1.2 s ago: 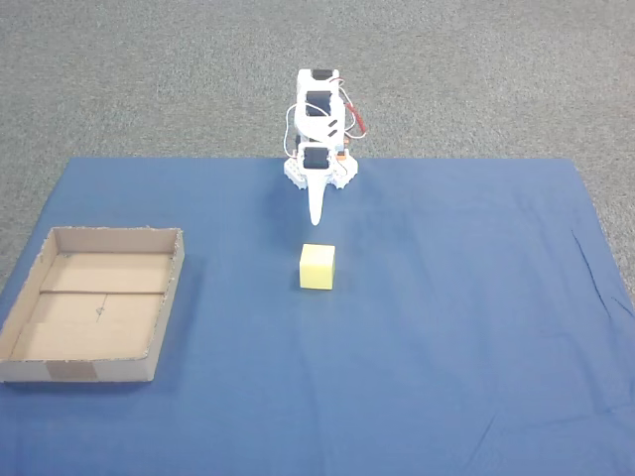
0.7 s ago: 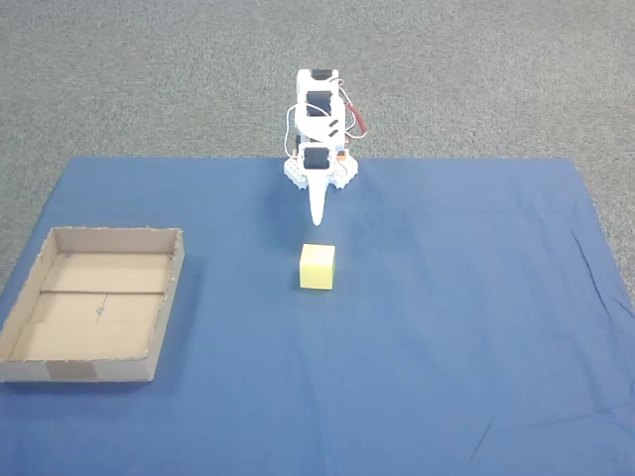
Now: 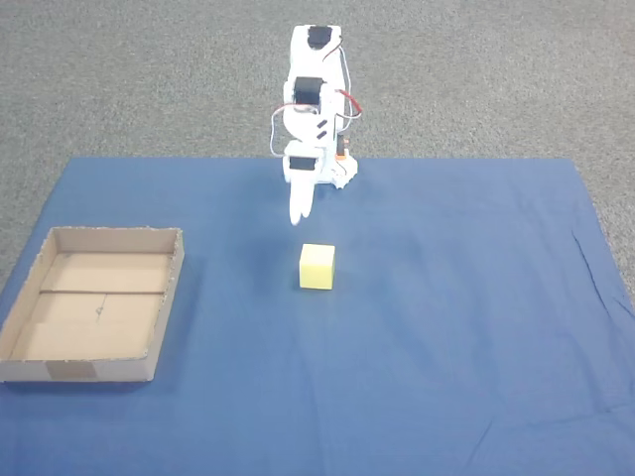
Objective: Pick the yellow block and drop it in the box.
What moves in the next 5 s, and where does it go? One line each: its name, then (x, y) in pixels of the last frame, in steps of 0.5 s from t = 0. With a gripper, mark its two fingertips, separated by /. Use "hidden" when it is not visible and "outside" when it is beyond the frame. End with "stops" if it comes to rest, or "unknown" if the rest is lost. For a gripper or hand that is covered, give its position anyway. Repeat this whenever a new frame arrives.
yellow block: (317, 267) (318, 265) (302, 248) (202, 168) (105, 226) (95, 283) (96, 299) stops
white robot gripper: (295, 224)/(306, 216) (305, 272)/(310, 255) (304, 263)/(305, 247) (198, 171)/(210, 171) (94, 230)/(115, 229) (89, 265)/(124, 267) (226, 161)/(243, 168) (316, 170)/(317, 171) (318, 224)/(318, 220) stops

